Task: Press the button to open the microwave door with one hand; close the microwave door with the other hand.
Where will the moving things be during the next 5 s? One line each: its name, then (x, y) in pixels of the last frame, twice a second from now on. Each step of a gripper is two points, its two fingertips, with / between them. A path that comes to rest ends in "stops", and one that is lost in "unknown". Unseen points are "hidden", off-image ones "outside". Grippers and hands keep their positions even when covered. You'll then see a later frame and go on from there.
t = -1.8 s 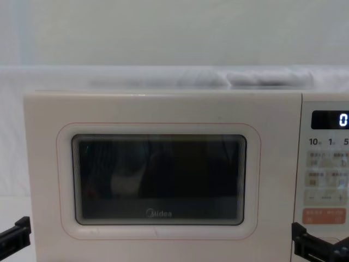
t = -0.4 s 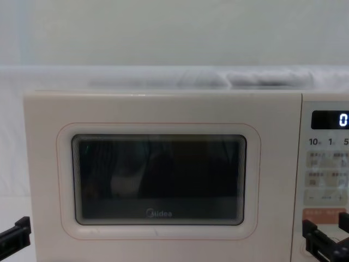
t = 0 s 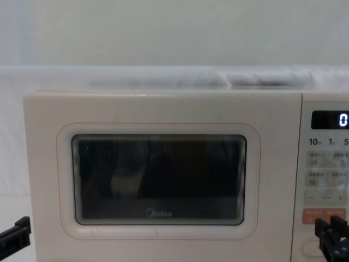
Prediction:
right gripper: (319, 225)/(334, 222) (326, 225)/(333, 224) (326, 225)/(333, 224) (329, 228)/(337, 228) (332, 234)/(339, 233) (330, 248)/(336, 247) (325, 256)/(331, 255) (319, 254)/(326, 253) (317, 252)/(324, 252) (315, 249)/(322, 249) (313, 246)/(320, 246)

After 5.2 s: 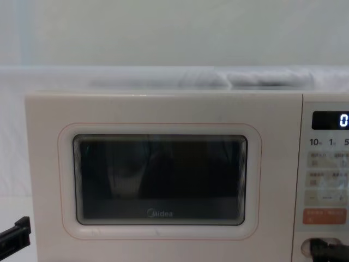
cream microwave door with window: (164, 180) (171, 189) (103, 195) (24, 187) (24, 190) stops
right gripper: (312, 245)/(319, 245) (311, 245)/(318, 244) (312, 242)/(319, 242) (317, 242)/(323, 242) (319, 244)/(325, 244) (312, 249)/(318, 248) (308, 247)/(314, 246) (332, 230)/(338, 229) outside outside outside

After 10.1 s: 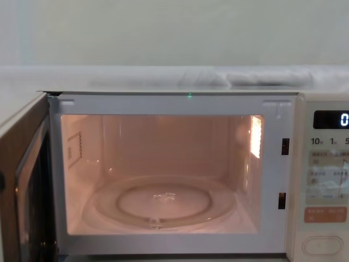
cream microwave door with window: (26, 191) (26, 191) (26, 191) (141, 196) (166, 193) (174, 188) (175, 185) (173, 183) (170, 182) (167, 181) (165, 180)
left gripper: outside outside outside (68, 136)/(61, 133) (125, 129)/(118, 127) (154, 127)/(147, 125) (187, 122)/(181, 120) (213, 122)/(206, 120) (210, 118)/(203, 117) (207, 115)/(200, 114) (205, 114)/(198, 113)

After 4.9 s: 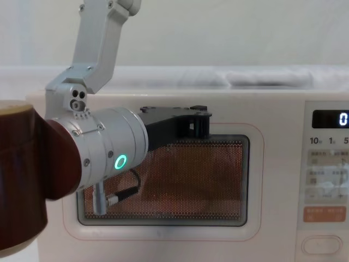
left gripper: (204, 112)/(197, 111) (205, 120)/(198, 118) (207, 124)/(200, 123) (210, 126)/(203, 124) (185, 145)/(177, 143) (116, 177)/(107, 175) (65, 192)/(57, 189) outside outside (8, 228)/(0, 225) (13, 228)/(0, 224)

